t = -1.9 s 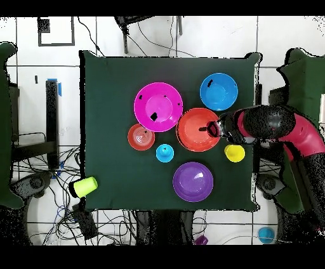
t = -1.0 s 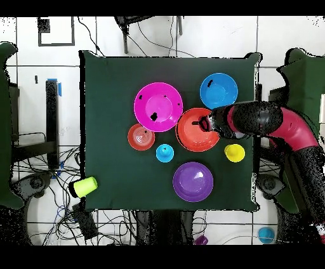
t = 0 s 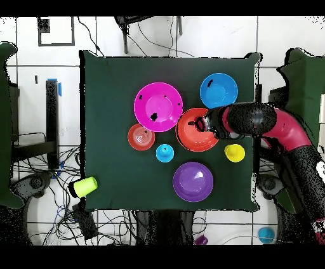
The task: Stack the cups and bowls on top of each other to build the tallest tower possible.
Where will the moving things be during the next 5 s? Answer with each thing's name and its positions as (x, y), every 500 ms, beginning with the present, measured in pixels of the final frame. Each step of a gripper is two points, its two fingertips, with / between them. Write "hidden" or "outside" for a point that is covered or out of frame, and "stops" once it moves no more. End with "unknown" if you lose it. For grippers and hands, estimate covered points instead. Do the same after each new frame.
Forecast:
gripper: (192, 122)/(200, 119) (191, 122)/(199, 120) (186, 121)/(194, 118) (181, 117)/(189, 114) (173, 115)/(182, 111) (150, 105)/(160, 101) (126, 106)/(136, 102) (125, 106)/(135, 102) (130, 101)/(140, 98) (129, 93)/(139, 91) (124, 89)/(135, 87)

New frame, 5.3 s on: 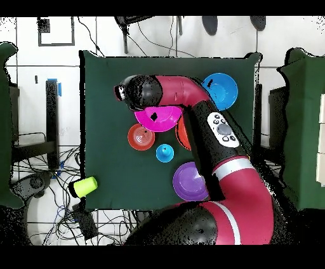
gripper: (123, 89)/(133, 87) (128, 90)/(138, 87) (135, 87)/(145, 85) (134, 84)/(144, 81) (138, 86)/(147, 84) (145, 88)/(154, 85) (147, 88)/(156, 85) (150, 87)/(159, 85) (151, 86)/(161, 84) (149, 89)/(159, 87) (141, 94)/(151, 92)

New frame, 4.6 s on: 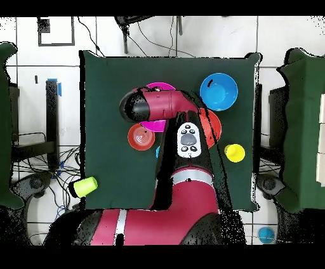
gripper: (145, 92)/(155, 90) (138, 97)/(147, 96) (135, 100)/(144, 100) (135, 102)/(144, 101) (135, 102)/(144, 101) (134, 108)/(143, 107) (133, 110)/(142, 109) (139, 106)/(141, 106) (140, 105)/(141, 105) (140, 102)/(140, 102) (139, 98)/(139, 98)

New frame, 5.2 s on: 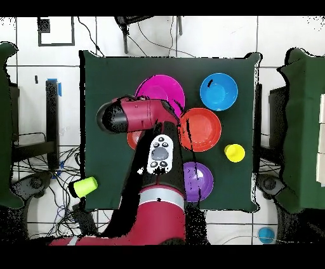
large magenta bowl: (160, 100) (161, 96) (165, 97) (178, 97) (186, 97) (197, 98) (204, 101) (205, 104) (205, 109) (206, 117) (208, 123)
gripper: (139, 98)/(139, 98) (138, 92)/(138, 92) (142, 94)/(142, 94) (154, 92)/(154, 92) (161, 92)/(161, 92) (173, 92)/(173, 92) (180, 96)/(180, 96) (181, 99)/(181, 99) (180, 106)/(180, 106) (183, 114)/(183, 114) (185, 120)/(185, 120)

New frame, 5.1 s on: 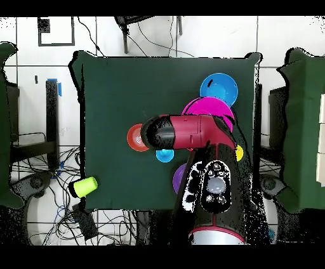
large magenta bowl: (208, 123) (209, 128) (208, 127) (206, 128) (204, 128) (204, 128) (203, 128) (202, 128) stops
gripper: (185, 121)/(185, 121) (186, 125)/(186, 125) (185, 124)/(185, 124) (183, 125)/(183, 125) (182, 126)/(182, 126) (183, 126)/(183, 126) (179, 127)/(189, 127) stops

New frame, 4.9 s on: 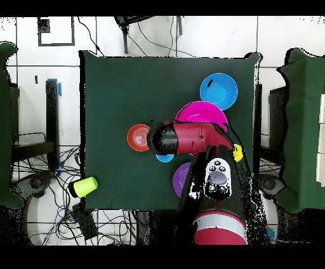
large magenta bowl: (201, 127) (199, 125) (198, 125) (196, 125) (194, 124) (194, 125) (194, 125) (194, 125) (195, 125) stops
gripper: (179, 125)/(189, 125) (177, 128)/(187, 128) (175, 128)/(186, 127) (175, 125)/(185, 125) (171, 125)/(182, 125) (167, 127)/(177, 127) (164, 130)/(174, 129) (163, 130)/(173, 130) (164, 130)/(174, 130) (165, 129)/(176, 129) (166, 128)/(177, 128)

